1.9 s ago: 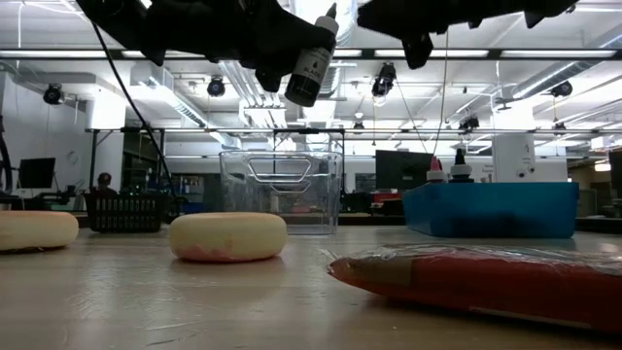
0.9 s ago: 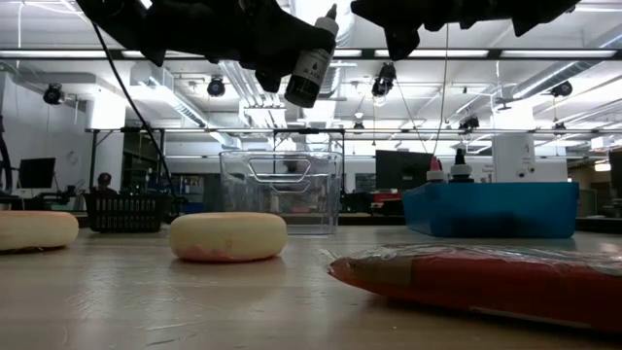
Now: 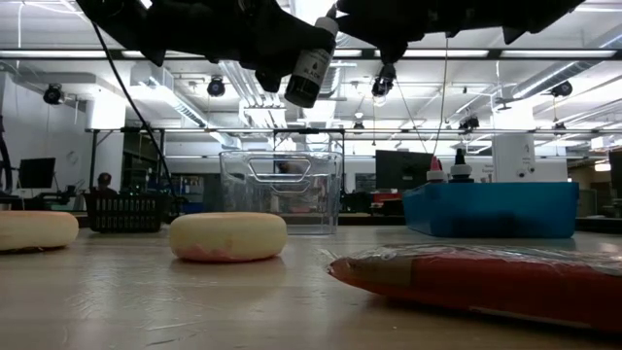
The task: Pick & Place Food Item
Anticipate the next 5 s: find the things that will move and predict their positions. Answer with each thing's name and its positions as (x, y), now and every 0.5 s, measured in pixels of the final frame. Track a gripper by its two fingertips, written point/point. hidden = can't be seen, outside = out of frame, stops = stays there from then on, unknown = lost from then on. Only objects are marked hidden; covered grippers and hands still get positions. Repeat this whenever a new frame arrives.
black squeeze bottle with white label: (312, 61) (312, 61) (312, 61) (312, 61) (313, 63) (314, 68) (325, 68) (343, 65) (397, 86) (451, 109) (467, 140)
robot's left gripper: (330, 52)/(328, 37) (330, 52)/(328, 37) (330, 52)/(328, 37) (330, 52)/(328, 37) (331, 51)/(330, 36) (333, 50)/(332, 25) (334, 50)/(332, 18) (332, 47)/(330, 13) (325, 40)/(322, 5) stops
robot's right gripper: (335, 9)/(332, 26) (323, 7)/(321, 23) (322, 11)/(321, 20) (322, 15)/(322, 18) (322, 15)/(322, 18) (323, 23)/(323, 25) (323, 22)/(322, 24) (344, 24)/(344, 26) (398, 47)/(399, 49) (445, 77)/(448, 78) (461, 106)/(464, 106)

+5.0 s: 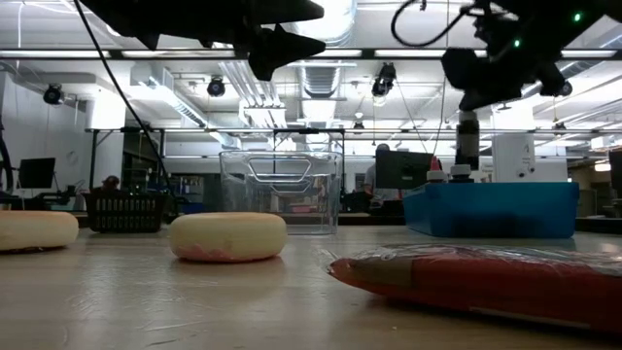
black squeeze bottle with white label: (467, 140) (475, 158) (482, 176) (489, 193) stops
robot's left gripper: (324, 44)/(321, 9) (324, 44)/(321, 9) (324, 45)/(321, 10) (324, 45)/(321, 10) (324, 45)/(321, 10) (324, 45)/(321, 10) (324, 45)/(321, 10) (320, 48)/(316, 13) (270, 11)/outside (253, 17)/outside (262, 62)/(248, 25)
robot's right gripper: (461, 106)/(464, 106) (470, 134)/(473, 134) (478, 152)/(482, 152) (480, 162)/(486, 162) (474, 161)/(490, 161) (465, 146)/(480, 146) (433, 73)/(444, 74) (404, 45)/(409, 50) (438, 42)/(437, 54) (525, 17)/(522, 36) outside

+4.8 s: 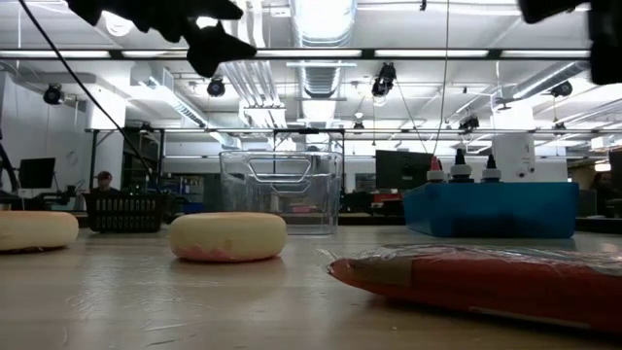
red popcorn packet: (500, 284) (500, 284) (500, 284) (500, 284) (500, 284) (500, 284) (500, 284) (500, 284) (500, 284) (494, 284) (486, 285)
robot's left gripper: (256, 52)/(240, 15) (269, 64)/(255, 27) (269, 50)/(253, 14) (269, 52)/(254, 18) stops

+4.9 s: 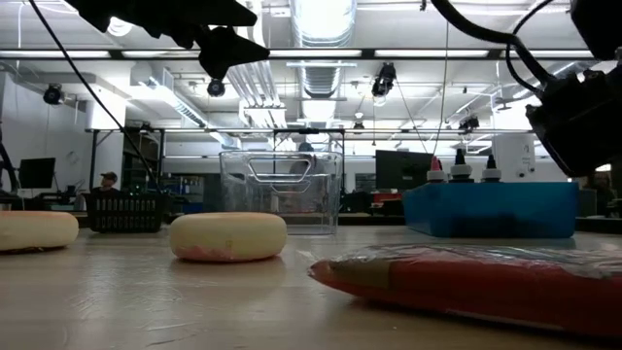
red popcorn packet: (489, 285) (474, 286) (474, 286) (478, 282) (488, 276) (492, 287) (490, 259) (465, 169) (454, 139) (409, 88) (394, 84)
robot's right gripper: outside outside outside outside outside outside outside (566, 96)/(566, 96) (495, 49)/(495, 49) (440, 12)/(440, 12) (396, 20)/(396, 20)

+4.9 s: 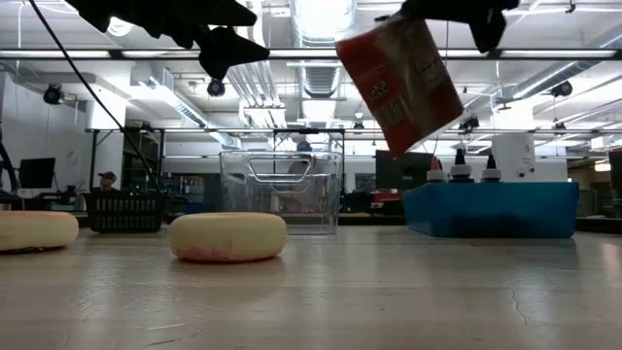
red popcorn packet: (399, 82) (372, 92) (342, 99) (306, 126) (290, 166) (292, 196) (294, 206) (292, 206) (291, 205) (289, 209) (289, 217)
robot's right gripper: (403, 13)/(403, 13) (369, 35)/(369, 35) (347, 50)/(347, 50) (310, 79)/(310, 79) (279, 126)/(279, 126) (293, 161)/(293, 161) (304, 175)/(304, 175) (303, 175)/(303, 175) (302, 173)/(303, 176) (301, 171)/(303, 176) (301, 154)/(303, 162)

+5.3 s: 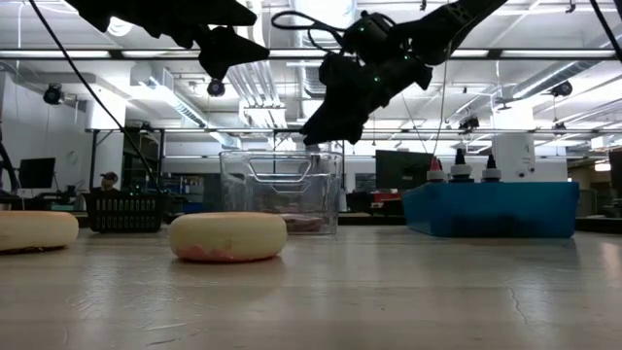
robot's right gripper: (301, 132)/(303, 142) (294, 114)/(293, 122) (292, 103)/(288, 115) (304, 83)/(300, 95) (354, 66)/(351, 74) (393, 69)/(390, 76) (409, 102)/(406, 107) (404, 87)/(401, 92) (404, 87)/(401, 93) (442, 84)/(437, 91) (448, 86)/(443, 94)

